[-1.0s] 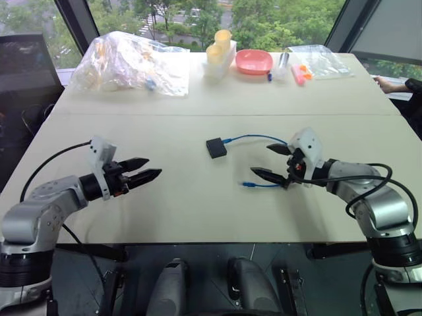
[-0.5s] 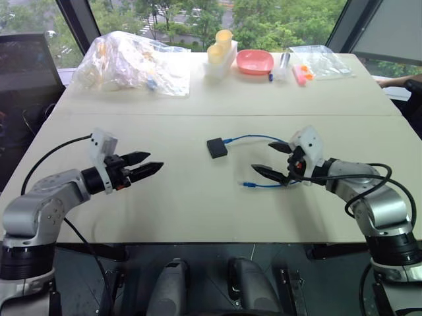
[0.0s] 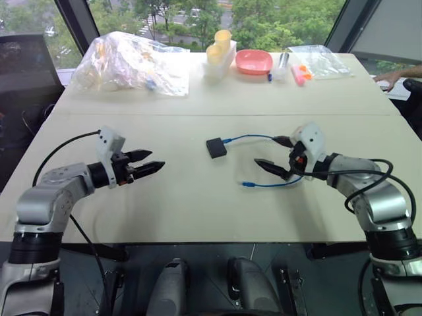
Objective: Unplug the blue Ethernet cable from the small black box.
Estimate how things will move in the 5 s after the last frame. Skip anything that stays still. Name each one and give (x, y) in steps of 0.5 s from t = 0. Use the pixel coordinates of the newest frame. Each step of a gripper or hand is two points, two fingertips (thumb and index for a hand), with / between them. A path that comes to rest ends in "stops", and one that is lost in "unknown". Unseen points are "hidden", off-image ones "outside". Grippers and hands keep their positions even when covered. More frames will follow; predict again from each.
small black box: (216, 148) (213, 148) (209, 148) (198, 147) (191, 152) (186, 90) (186, 93) (180, 95) (173, 98) (165, 98) (172, 109)
blue Ethernet cable: (269, 160) (266, 160) (262, 159) (257, 159) (256, 166) (247, 138) (246, 138) (242, 137) (239, 138) (236, 129) (243, 136)
left gripper: (166, 163)/(153, 152) (163, 168)/(152, 155) (158, 171)/(148, 155) (157, 171)/(144, 156) (158, 167)/(145, 152) (144, 105)/(133, 103) (163, 101)/(155, 99) (177, 98)/(170, 95) (183, 97)/(176, 93) (174, 94)/(168, 95) (183, 104)/(176, 104)
right gripper: (254, 159)/(271, 139) (240, 156)/(253, 136) (224, 152)/(234, 134) (205, 149)/(210, 139) (204, 154)/(208, 150) (204, 91)/(205, 85) (202, 93)/(204, 84) (197, 98)/(199, 84) (199, 111)/(206, 73) (184, 99)/(192, 101) (185, 96)/(191, 96)

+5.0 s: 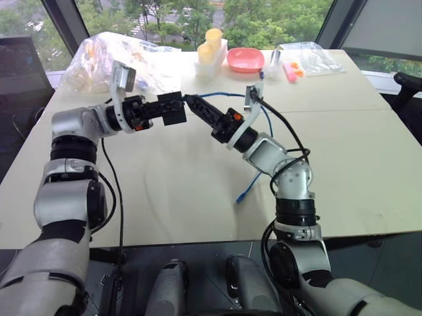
small black box: (172, 109) (173, 109) (173, 109) (172, 109) (167, 107) (169, 113) (171, 113) (171, 113) (171, 113) (141, 105) (167, 115)
blue Ethernet cable: (243, 136) (244, 136) (244, 135) (246, 134) (242, 132) (241, 138) (239, 138) (239, 138) (241, 137) (293, 142) (287, 148)
left gripper: (183, 104)/(176, 104) (183, 105)/(177, 105) (184, 105)/(177, 105) (183, 104)/(177, 104) (179, 103)/(172, 103) (180, 109)/(173, 109) (181, 110)/(175, 109) (182, 110)/(175, 109) (182, 109)/(175, 109) (152, 99)/(145, 100) (171, 111)/(161, 107)
right gripper: (185, 96)/(191, 96) (183, 91)/(189, 95) (185, 95)/(188, 97) (185, 96)/(189, 96) (181, 94)/(185, 95) (181, 95)/(188, 99) (178, 101)/(185, 101) (179, 104)/(184, 104) (182, 101)/(186, 103) (259, 80)/(263, 82) (246, 102)/(252, 103)
human hand: outside outside outside outside (407, 71)/(402, 65) (371, 82)/(365, 75) (374, 86)/(369, 81) (368, 79)/(362, 72) outside outside outside

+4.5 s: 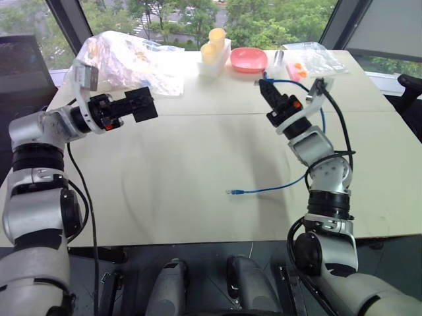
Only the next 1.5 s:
small black box: (141, 105) (167, 115) (193, 125) (212, 136)
blue Ethernet cable: (293, 142) (287, 148) (281, 154) (276, 159)
left gripper: (152, 99)/(145, 100) (171, 111)/(161, 107) (190, 122)/(177, 114) (202, 126)/(187, 113)
right gripper: (259, 80)/(263, 82) (246, 102)/(252, 103) (234, 124)/(240, 123) (226, 144)/(233, 142)

